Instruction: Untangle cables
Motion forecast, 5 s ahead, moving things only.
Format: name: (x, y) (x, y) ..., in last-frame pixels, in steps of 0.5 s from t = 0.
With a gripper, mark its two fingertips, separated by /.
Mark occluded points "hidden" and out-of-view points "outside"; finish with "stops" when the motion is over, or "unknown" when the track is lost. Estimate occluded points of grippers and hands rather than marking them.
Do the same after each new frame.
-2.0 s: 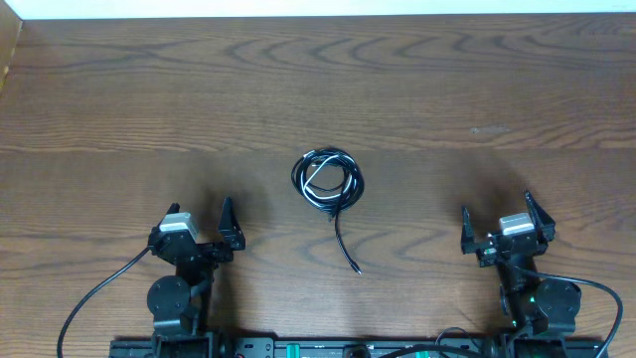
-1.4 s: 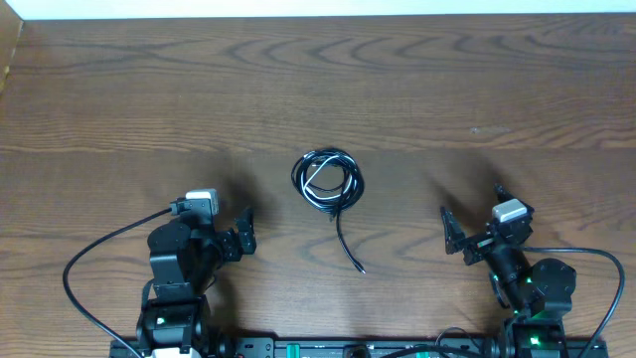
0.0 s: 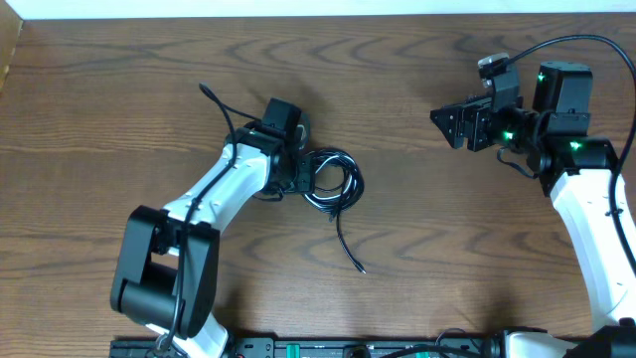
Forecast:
black cable: (329, 185) (329, 185) (330, 185) (327, 150) (324, 115) (342, 106) (312, 110) (328, 113) (351, 117) (357, 117) (360, 120)
white cable: (326, 182) (326, 182) (327, 182) (326, 158) (325, 134) (349, 127) (312, 132) (332, 134) (378, 140) (380, 131) (381, 133)
robot's left gripper: (288, 184)/(313, 184) (296, 178)/(309, 178) (302, 180)/(306, 180) (327, 122)/(329, 122) (335, 40)/(337, 40) (311, 0)/(312, 0) (309, 0)/(310, 0) outside (222, 73)/(223, 73) (217, 118)/(238, 109) (238, 133)/(280, 120)
robot's right gripper: (431, 114)/(461, 104) (430, 116)/(459, 109) (429, 116)/(459, 110) (431, 104)/(461, 98) (393, 101)/(419, 92) (374, 108)/(399, 99) (339, 121)/(358, 115) (355, 132)/(355, 132) (387, 130)/(387, 130) (382, 111)/(382, 111) (375, 114)/(375, 114)

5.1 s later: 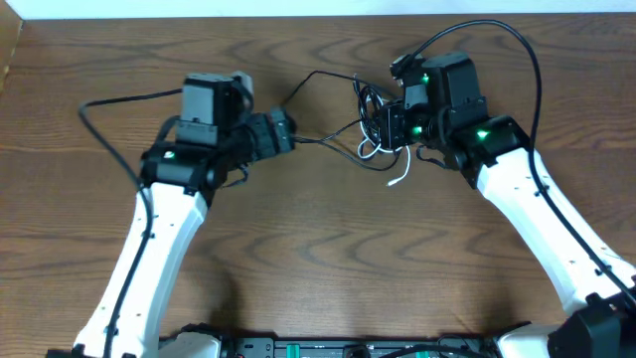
black cable: (360, 121) (366, 134) (362, 146) (344, 140) (326, 133) (326, 144) (326, 144) (294, 127) (293, 148) (300, 179) (292, 177)
white cable: (381, 135) (374, 157) (373, 162) (350, 162) (327, 161) (334, 158) (322, 163) (319, 144) (305, 164) (288, 193) (287, 193)
robot's left gripper: (251, 136)/(295, 125) (312, 131)/(346, 126) (318, 146)/(346, 141) (334, 168)/(345, 165) (344, 114)/(346, 114) (336, 111)/(338, 111) (331, 110)/(333, 109) (230, 90)/(232, 90) (228, 99)/(230, 98) (254, 136)/(273, 131) (227, 138)/(244, 132)
robot's right gripper: (374, 115)/(374, 115) (359, 117)/(380, 114) (403, 107)/(433, 113) (406, 111)/(437, 116) (371, 118)/(402, 109) (361, 116)/(387, 101) (333, 132)/(345, 123) (417, 121)/(417, 121) (445, 124)/(448, 125) (416, 118)/(439, 118) (315, 155)/(335, 153)

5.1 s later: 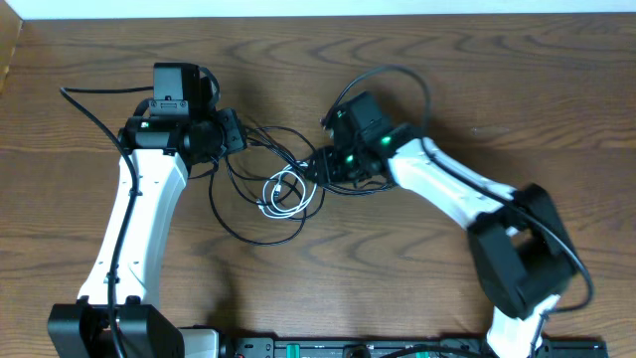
black cable: (290, 177) (290, 177) (290, 177) (298, 175) (311, 172) (312, 172) (308, 173) (299, 175) (289, 178) (290, 185) (296, 193)
white cable: (287, 193) (286, 193) (284, 191) (297, 182) (319, 172) (321, 173) (315, 168) (302, 156) (288, 144) (287, 129) (284, 116)
robot's left gripper: (227, 138)/(244, 132) (228, 138)/(244, 133) (228, 141)/(244, 135) (228, 141)/(245, 135) (231, 141)/(248, 135) (283, 167)/(314, 166) (329, 168)/(352, 174) (359, 111)/(360, 112) (307, 5)/(309, 6) outside outside
robot's right gripper: (306, 176)/(326, 175) (295, 194)/(312, 195) (298, 190)/(302, 190) (304, 186)/(304, 186) (334, 86)/(334, 86) (397, 78)/(428, 77) (415, 75)/(447, 76) (414, 72)/(447, 73) (388, 84)/(419, 76) (334, 113)/(359, 97) (302, 165)/(313, 138)

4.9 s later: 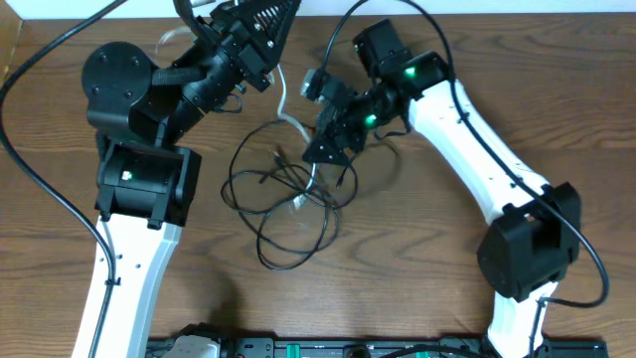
black cable: (292, 193) (309, 191) (314, 181) (314, 181) (314, 181) (314, 181) (314, 181) (315, 181) (327, 176) (345, 168) (346, 167)
white cable: (289, 117) (263, 111) (264, 117) (269, 118) (274, 119) (279, 120) (280, 117) (302, 105) (392, 74) (463, 58) (414, 82)
robot's left gripper: outside outside outside (313, 41)/(314, 40) (331, 23)/(332, 23) outside outside (324, 23)/(330, 14) (285, 81)/(322, 64) (257, 97)/(301, 83) (255, 108)/(300, 95)
robot's right gripper: (304, 159)/(316, 128) (301, 136)/(302, 135) (384, 39)/(384, 39) (387, 71)/(419, 63) (344, 80)/(366, 52) (293, 87)/(301, 57) (268, 89)/(269, 87) (338, 64)/(338, 64) outside outside (408, 5)/(408, 5)

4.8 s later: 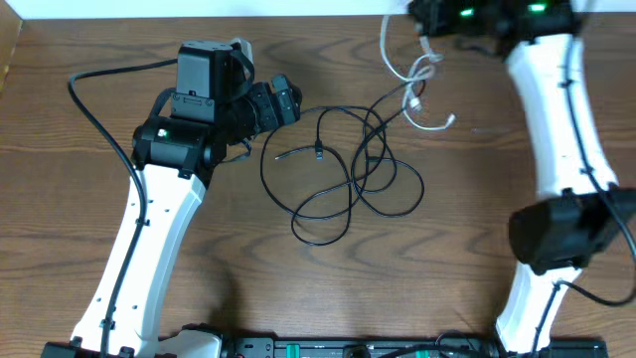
white cable: (414, 81) (412, 85) (410, 90) (409, 93) (412, 94) (409, 97) (513, 72) (605, 77) (619, 85) (615, 92) (615, 92)
robot's left gripper: (255, 108)/(300, 94) (255, 108)/(300, 95) (255, 108)/(300, 95) (255, 108)/(300, 95) (255, 108)/(300, 95) (255, 110)/(300, 97) (255, 110)/(300, 97) (255, 109)/(300, 96) (255, 108)/(300, 96) (314, 126)/(354, 131) (341, 147)/(372, 153)
robot's right gripper: (408, 11)/(408, 11) outside (431, 51)/(463, 50) (421, 92)/(447, 96) (432, 90)/(454, 94) (435, 105)/(435, 105) (554, 80)/(554, 80) outside (614, 64)/outside (525, 43)/(571, 57) (517, 47)/(563, 60)

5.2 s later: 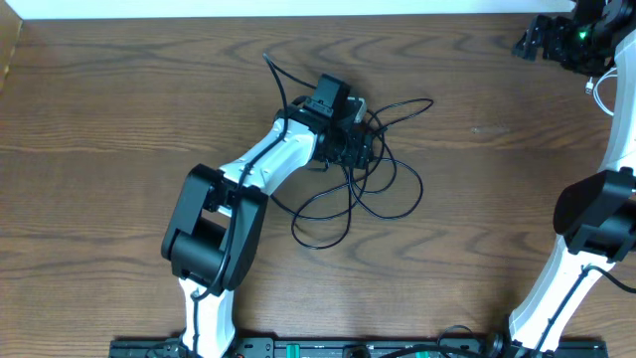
black cable: (346, 170) (346, 170) (336, 162) (312, 152) (280, 148) (242, 149) (201, 152) (200, 153) (226, 137) (285, 100) (281, 118)
robot's left gripper: (344, 152)/(372, 158) (352, 154)/(366, 157) (353, 107)/(354, 107) outside outside outside outside outside outside outside outside
robot's right gripper: (515, 47)/(561, 60) (515, 47)/(560, 60) (492, 47)/(537, 55) (432, 51)/(469, 50) (336, 90)/(369, 77) (302, 128)/(332, 112) (264, 153)/(291, 137) (252, 147)/(267, 135) (340, 119)/(340, 119) (478, 103)/(478, 103) (415, 85)/(442, 82)

